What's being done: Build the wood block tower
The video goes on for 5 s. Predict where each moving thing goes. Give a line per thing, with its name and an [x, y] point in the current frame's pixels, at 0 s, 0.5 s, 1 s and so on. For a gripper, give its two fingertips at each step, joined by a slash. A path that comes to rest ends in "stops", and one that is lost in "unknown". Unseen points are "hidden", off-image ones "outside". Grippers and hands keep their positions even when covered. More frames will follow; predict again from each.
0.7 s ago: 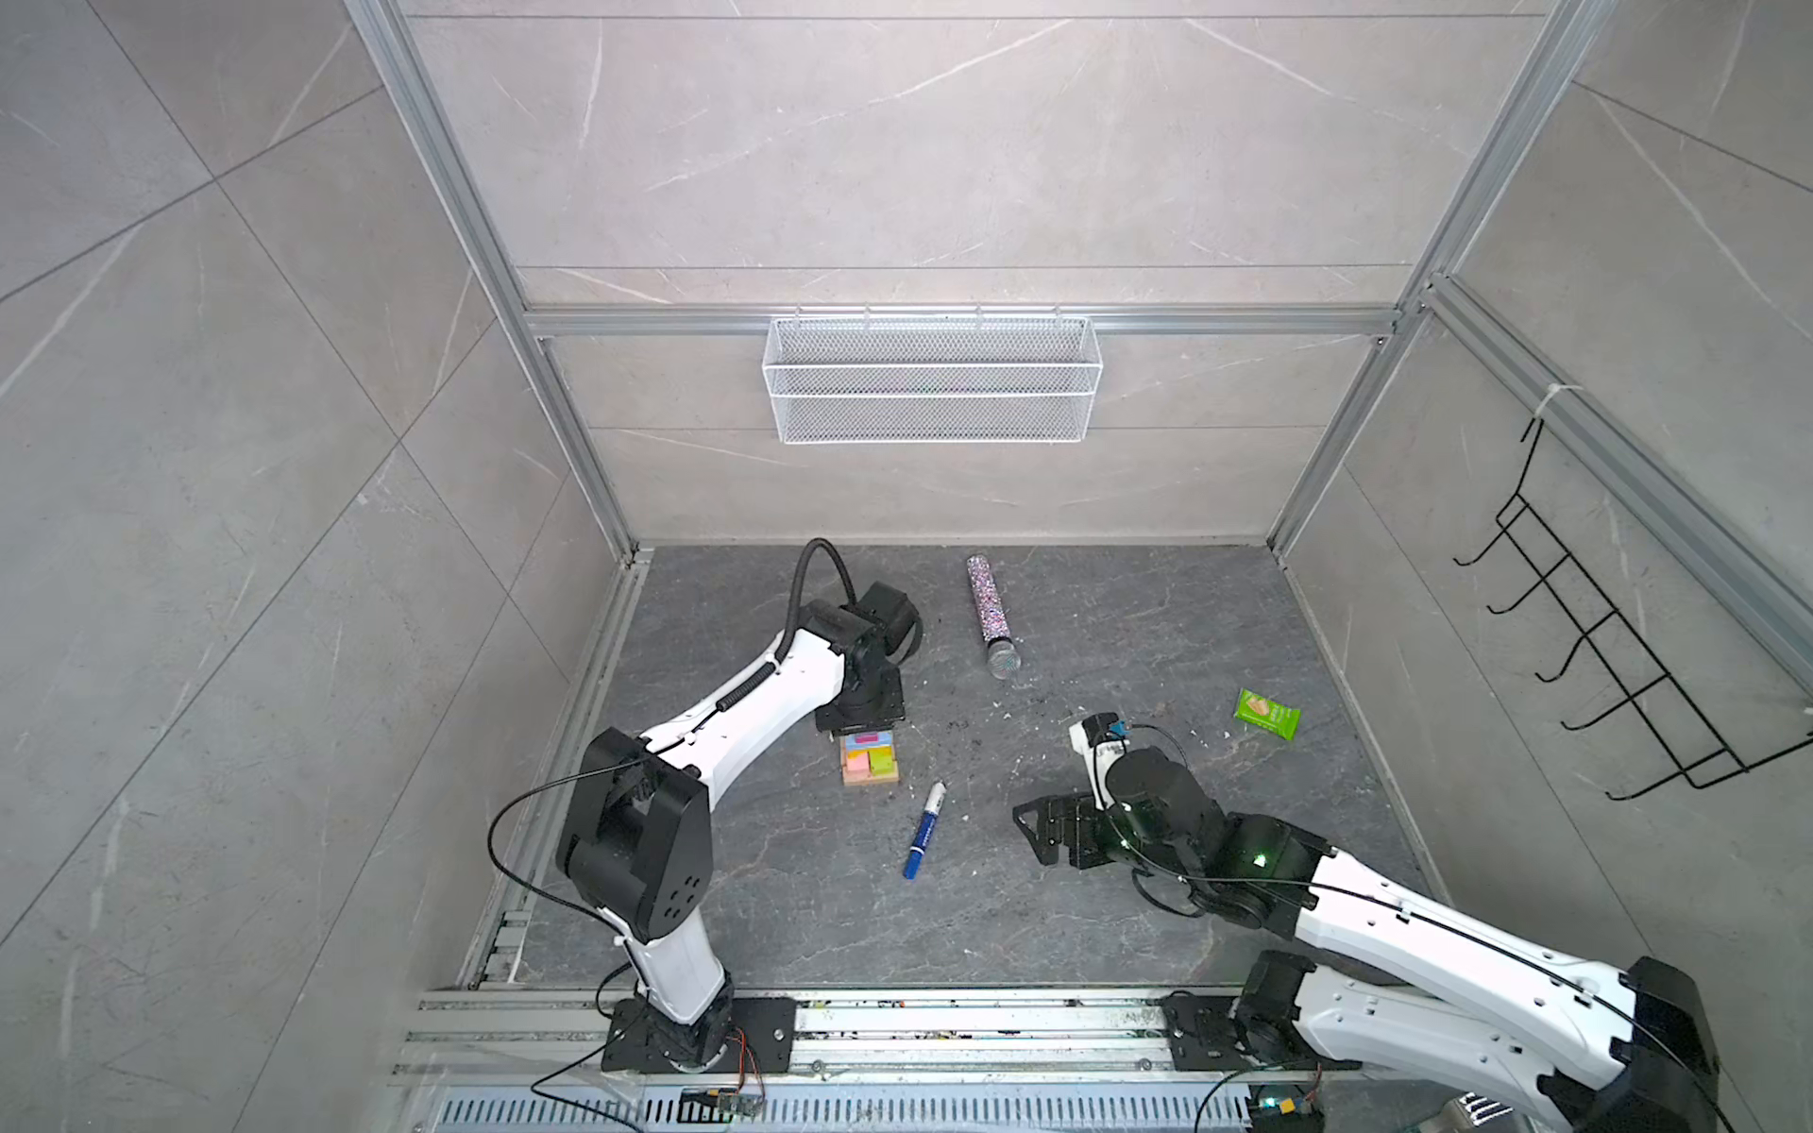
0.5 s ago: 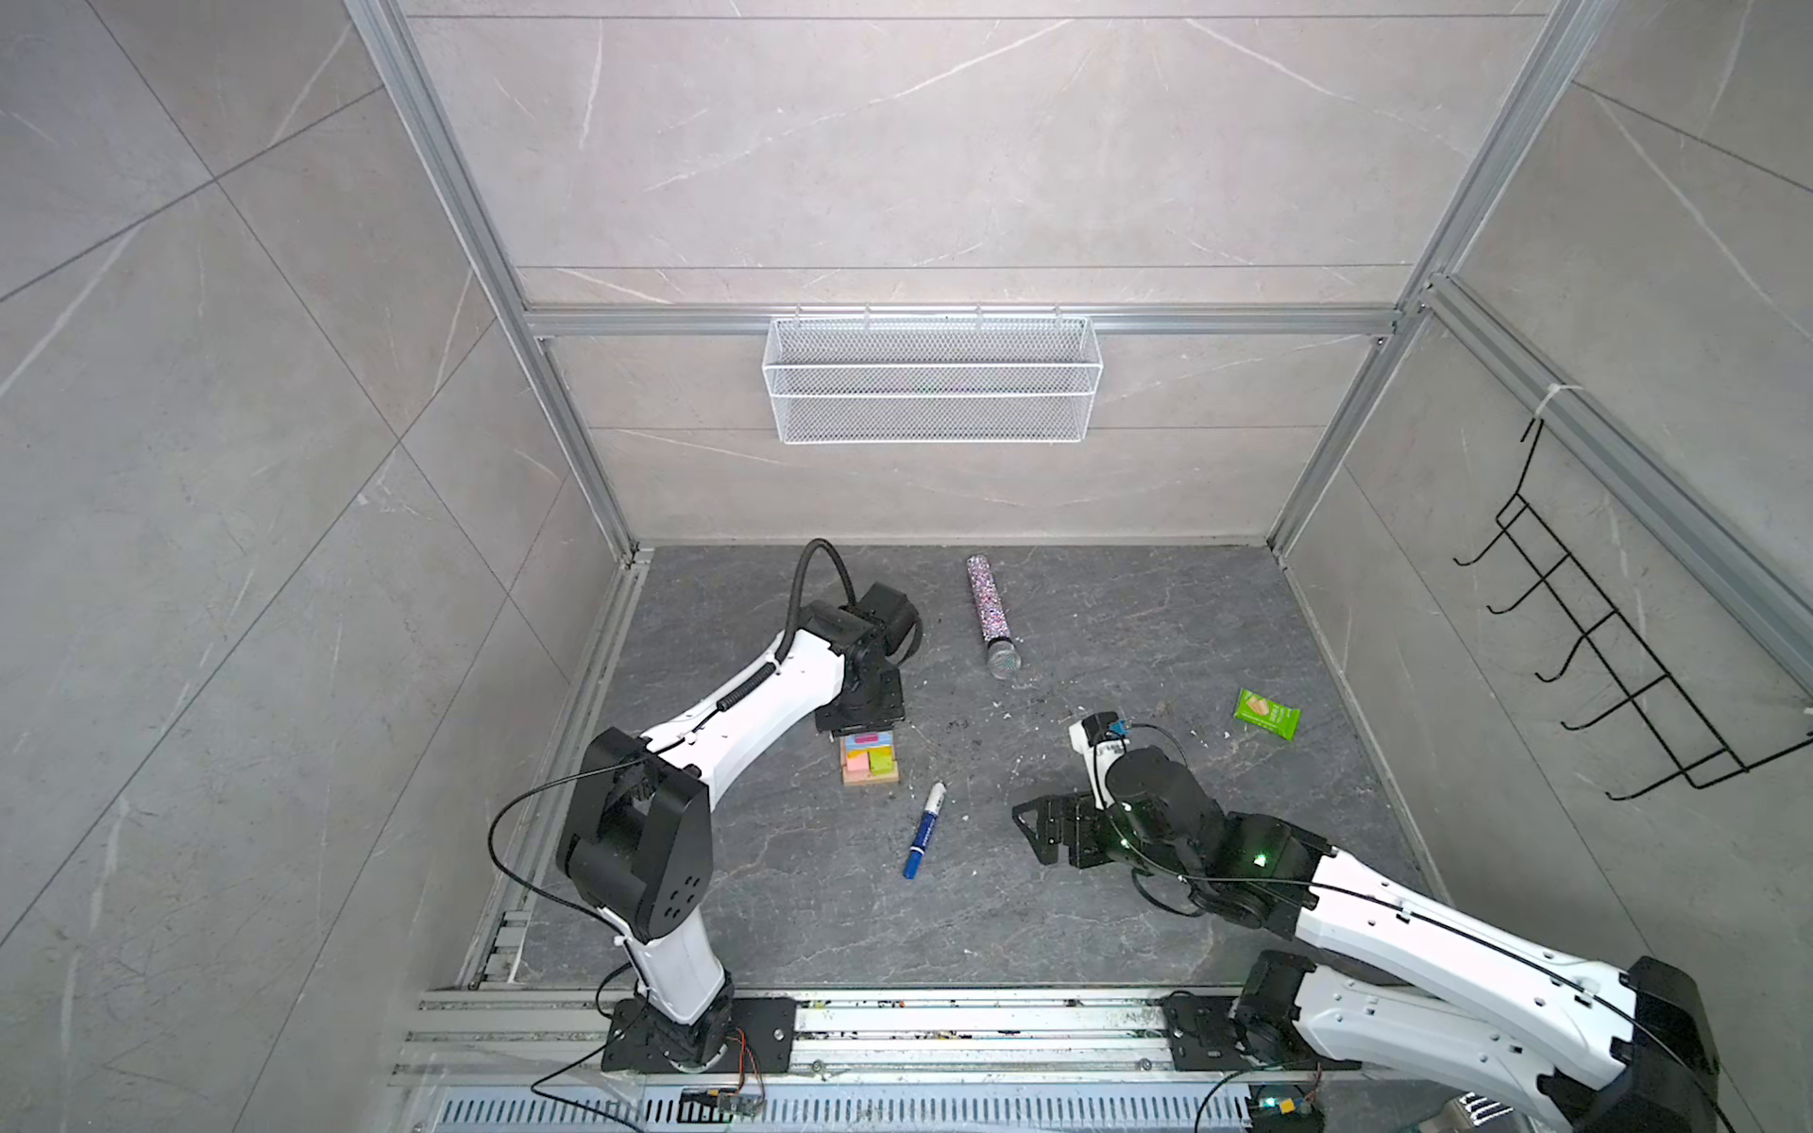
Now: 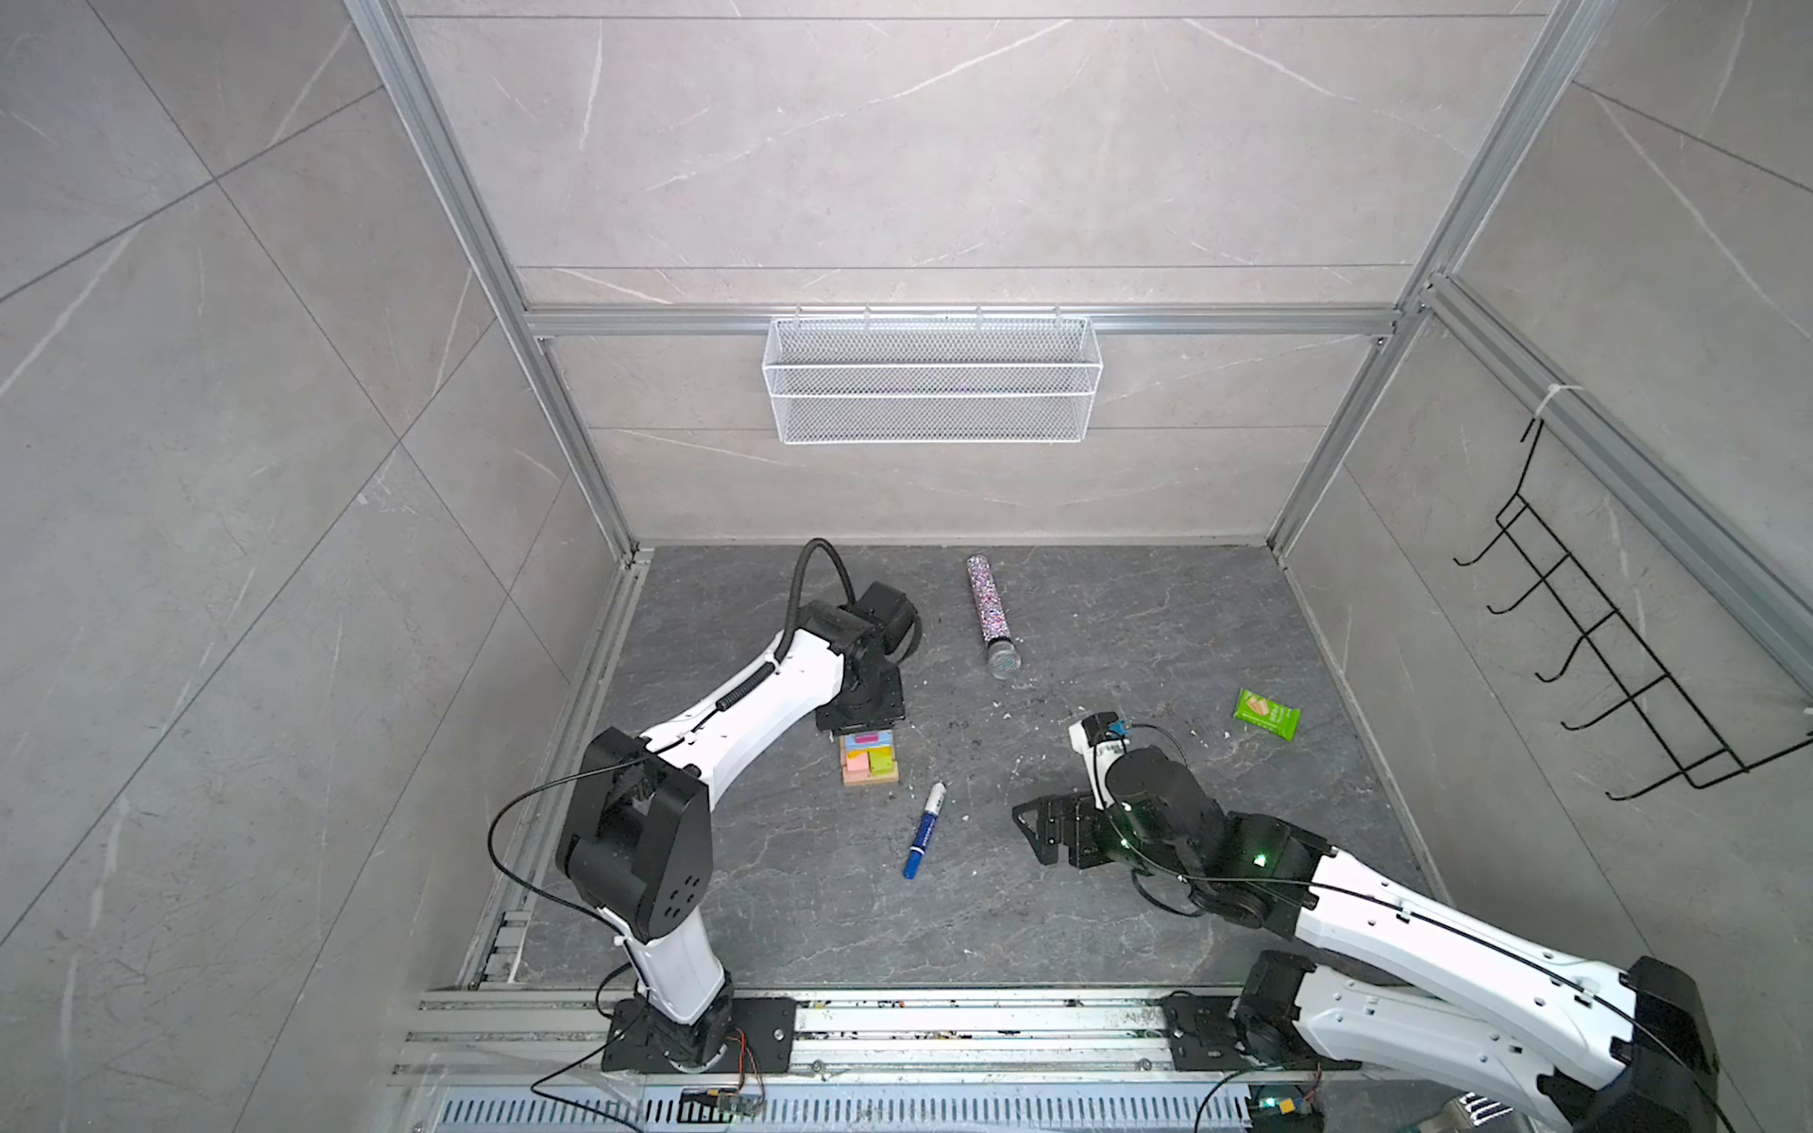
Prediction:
robot's left gripper: [856, 725]/[877, 721] [857, 725]/[878, 721] [857, 723]/[878, 719] [855, 723]/[879, 719] [848, 725]/[882, 719] [850, 729]/[881, 724] [852, 728]/[877, 724] [847, 729]/[883, 723] [826, 715]/[898, 703] [746, 678]/[826, 672] [676, 693]/[751, 686]
robot's right gripper: [1014, 814]/[1076, 803] [1013, 815]/[1076, 804] [1013, 815]/[1076, 804] [1013, 815]/[1076, 804] [1013, 816]/[1075, 805] [1013, 816]/[1075, 805] [1013, 816]/[1075, 805] [1012, 816]/[1075, 804] [1008, 808]/[1073, 797] [1036, 772]/[1112, 756] [1123, 720]/[1208, 715]

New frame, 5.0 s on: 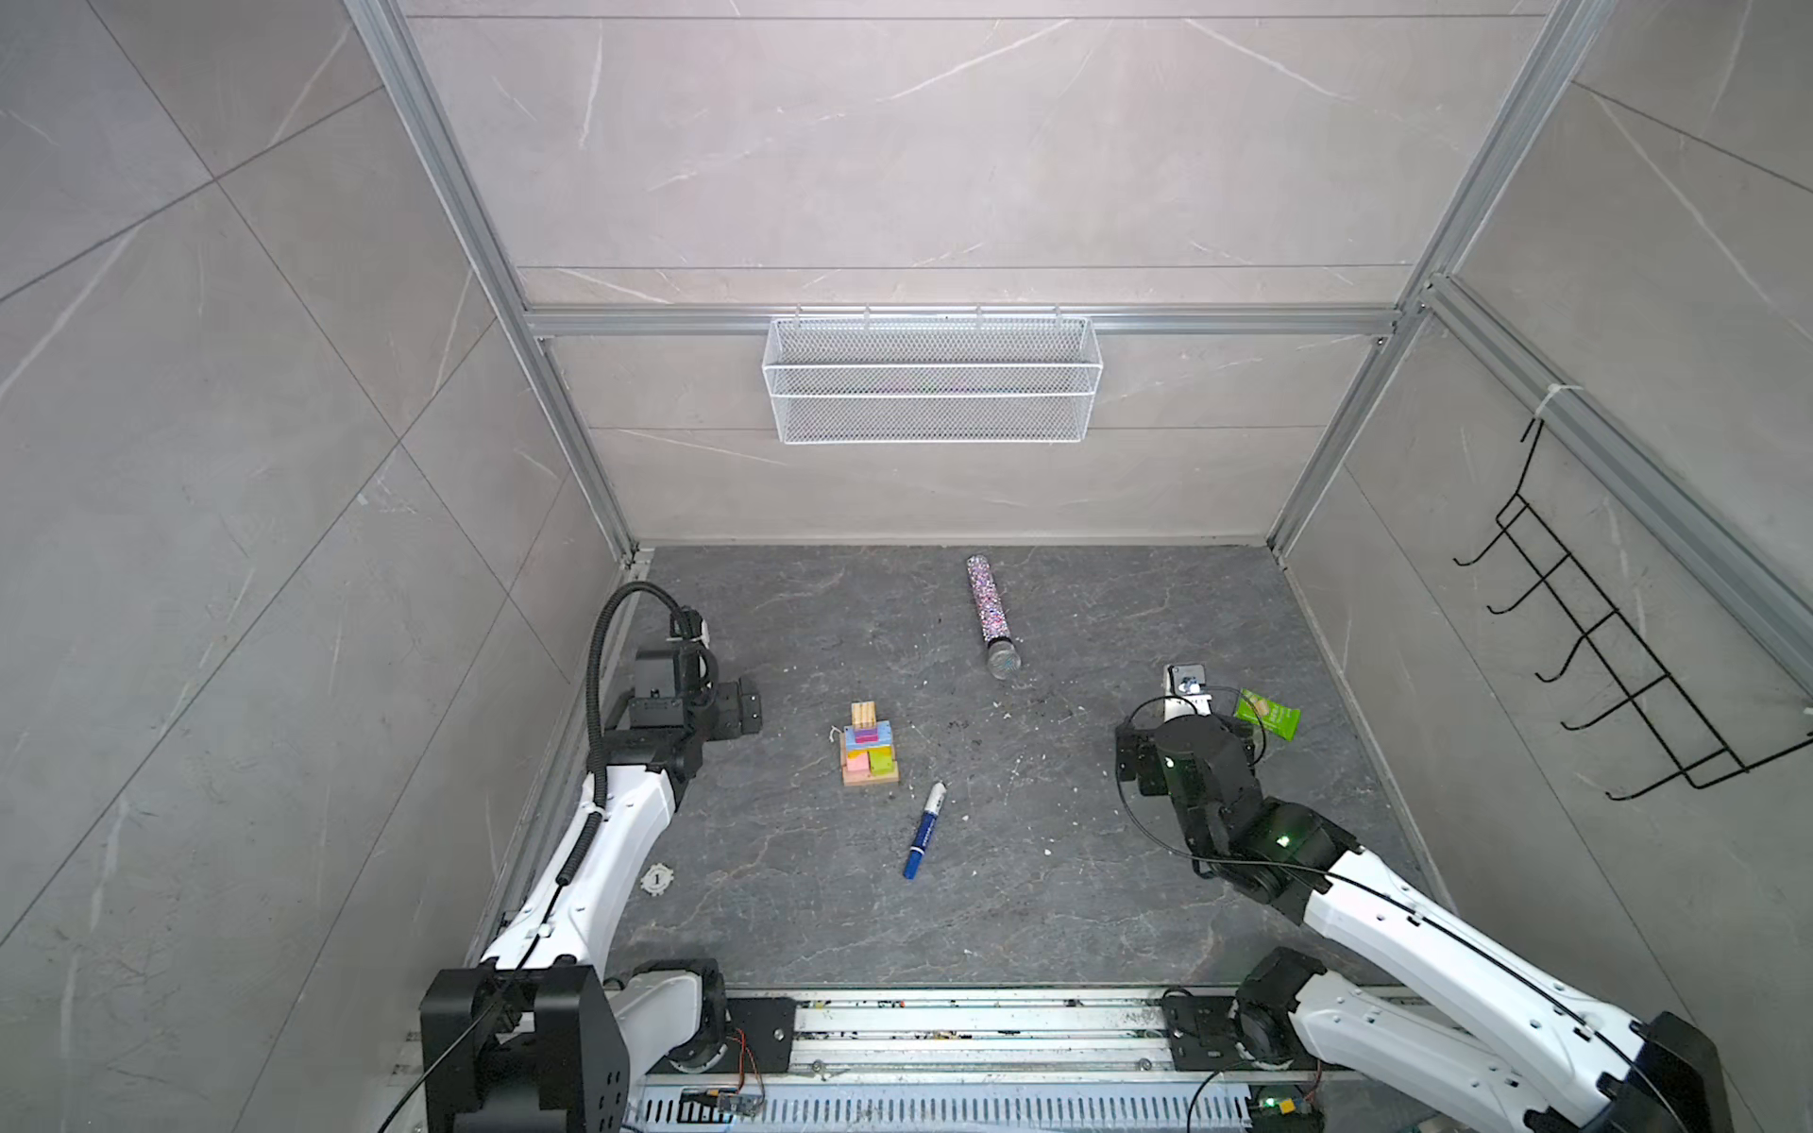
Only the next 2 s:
robot's right gripper: [1127, 721]/[1211, 716] [1182, 724]/[1263, 735] [1177, 709]/[1255, 727] [1160, 681]/[1234, 689] [1156, 691]/[1228, 698]

